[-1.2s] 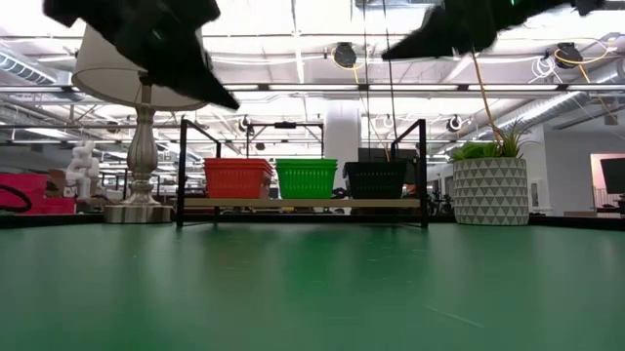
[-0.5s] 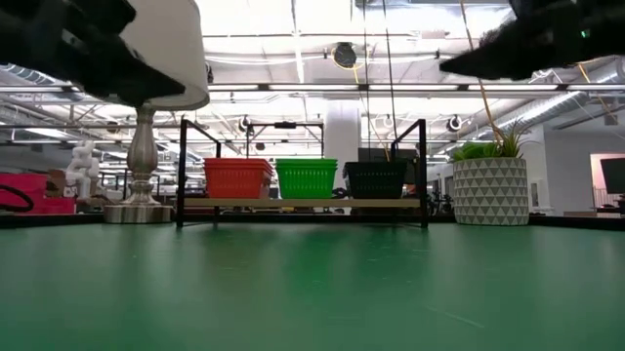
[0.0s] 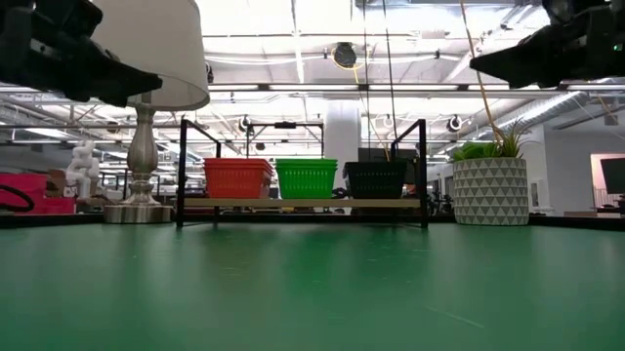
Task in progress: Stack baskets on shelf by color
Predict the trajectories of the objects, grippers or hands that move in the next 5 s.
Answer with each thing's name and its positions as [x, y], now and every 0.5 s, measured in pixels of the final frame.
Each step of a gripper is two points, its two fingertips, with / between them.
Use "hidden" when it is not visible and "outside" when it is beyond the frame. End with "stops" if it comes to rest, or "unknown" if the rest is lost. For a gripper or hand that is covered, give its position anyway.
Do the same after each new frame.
robot's left gripper: [160, 82]/[159, 82] [151, 72]/[150, 72] [145, 61]/[145, 61] [132, 52]/[132, 51] [122, 66]/[122, 66] [116, 60]/[115, 60] [130, 72]/[130, 72] [141, 78]/[141, 78] stops
robot's right gripper: [470, 59]/[470, 59] [498, 54]/[498, 54] [502, 63]/[502, 63] [507, 75]/[507, 75] stops

